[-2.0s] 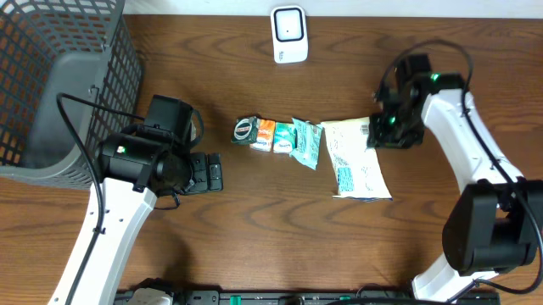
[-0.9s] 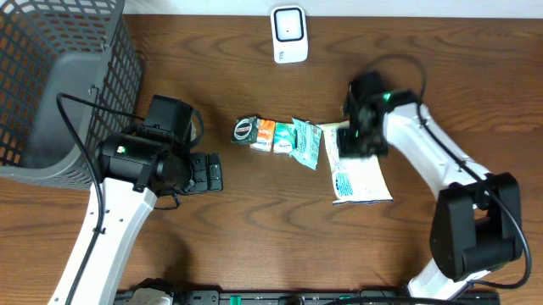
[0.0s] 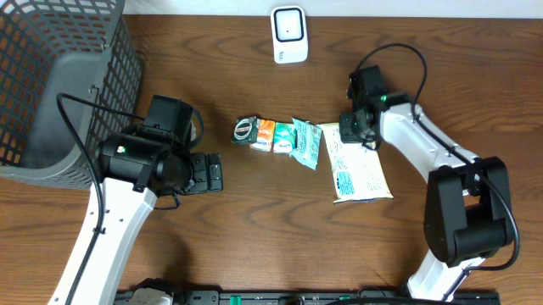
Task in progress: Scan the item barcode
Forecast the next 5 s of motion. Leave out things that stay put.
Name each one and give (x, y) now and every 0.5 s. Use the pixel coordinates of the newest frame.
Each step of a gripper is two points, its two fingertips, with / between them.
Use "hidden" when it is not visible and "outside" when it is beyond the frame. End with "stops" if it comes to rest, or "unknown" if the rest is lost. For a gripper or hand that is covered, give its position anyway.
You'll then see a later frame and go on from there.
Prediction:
robot's right gripper: (353, 133)/(355, 133) (366, 160)/(369, 160) (367, 172)/(373, 172) (362, 145)/(403, 148) (380, 155)/(407, 170) (362, 170)/(376, 183) (358, 177)/(358, 177) (369, 172)/(369, 172) (371, 172)/(382, 177) (369, 154)/(400, 166) (365, 161)/(395, 174)

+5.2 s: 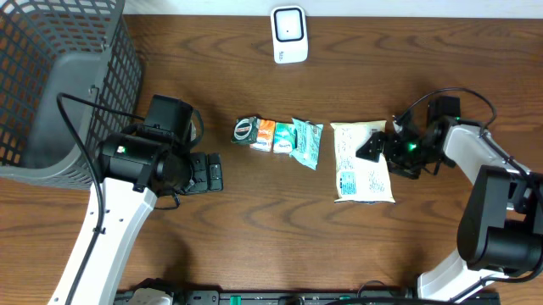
yellow snack bag: (361, 162) (350, 155) (338, 149) (326, 142) (305, 161) (292, 173) (293, 173) (293, 174) (294, 174) (297, 173) (363, 140)
robot's right gripper: (357, 154)/(383, 167) (352, 168)/(352, 168) (350, 162)/(350, 162) (329, 147)/(329, 147) (298, 172)/(298, 172) (300, 174)/(300, 174) (300, 174)/(300, 174) (301, 175)/(301, 175) (302, 176)/(302, 176) (304, 175)/(304, 175) (367, 141)/(367, 141)

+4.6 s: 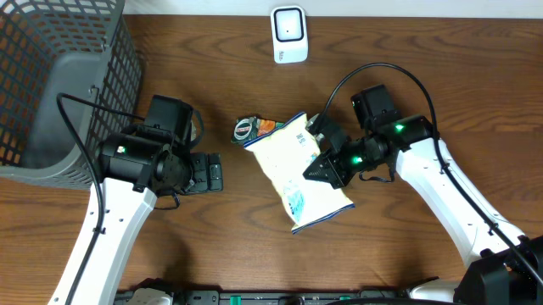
yellow snack bag: (298, 173) (370, 136) (394, 121) (372, 133) (376, 149) (376, 149) (376, 149) (370, 149) (349, 148) (348, 149) (344, 150)
robot's right gripper: (307, 173)/(307, 173) (387, 135)/(387, 135) (418, 130)/(418, 130) (375, 148)/(392, 143) (348, 116)/(381, 112) (393, 113)/(427, 117) (377, 131)/(410, 133) (362, 147)/(390, 151) (353, 145)/(381, 153) (355, 137)/(382, 148) (350, 150)/(354, 151)

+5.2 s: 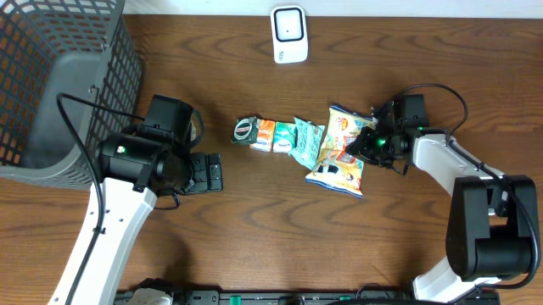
yellow snack bag: (342, 151) (323, 85) (295, 30) (281, 34) (329, 36) (420, 71) (519, 114) (519, 125) stops
robot's right gripper: (348, 150)/(348, 150) (354, 72)/(354, 72) (299, 18)/(299, 18) (288, 31)/(288, 31) (332, 26)/(332, 26) (473, 72)/(473, 72) (537, 111)/(537, 111) (533, 104)/outside (521, 58)/(530, 69) (391, 67)/(412, 84) (309, 100)/(348, 97)

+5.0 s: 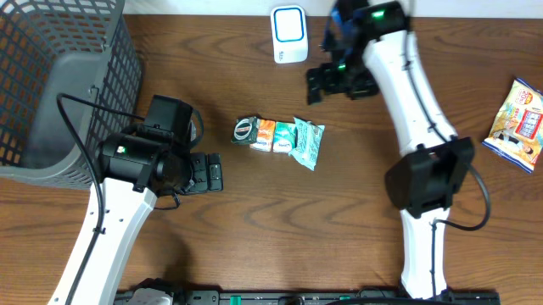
teal tissue pack: (284, 138) (284, 138) (284, 138) (284, 138) (284, 138) (284, 138) (283, 138) (277, 138) (255, 140) stops
orange tissue pack: (264, 136) (264, 136) (264, 136) (264, 136) (264, 136) (264, 136) (263, 136) (257, 135) (234, 135) stops
small dark green box: (244, 130) (244, 130) (244, 130) (244, 130) (244, 130) (244, 130) (244, 130) (239, 129) (216, 129) stops
robot's right gripper: (309, 100)/(348, 97) (270, 115)/(309, 107) (278, 121)/(305, 118) (293, 143)/(313, 140) (292, 132)/(310, 130) (285, 133)/(298, 131) (284, 132)/(289, 131) (276, 136)/(282, 135) (257, 141)/(263, 140) (284, 131)/(302, 128) (298, 142)/(317, 138)

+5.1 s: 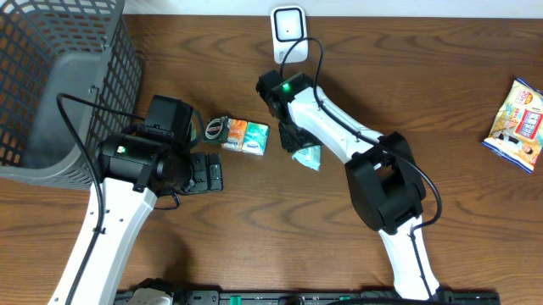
light teal wipes packet: (308, 145) (311, 144) (312, 147) (302, 124) (312, 141) (315, 146) stops
robot's right gripper: (301, 146)/(319, 143) (304, 148)/(318, 145) (311, 152)/(317, 150) (296, 129)/(300, 129) (306, 144)/(314, 149) (338, 126)/(356, 132) (294, 135)/(328, 127) (281, 138)/(319, 125) (276, 140)/(314, 126) (264, 145)/(301, 128) (262, 145)/(299, 128)

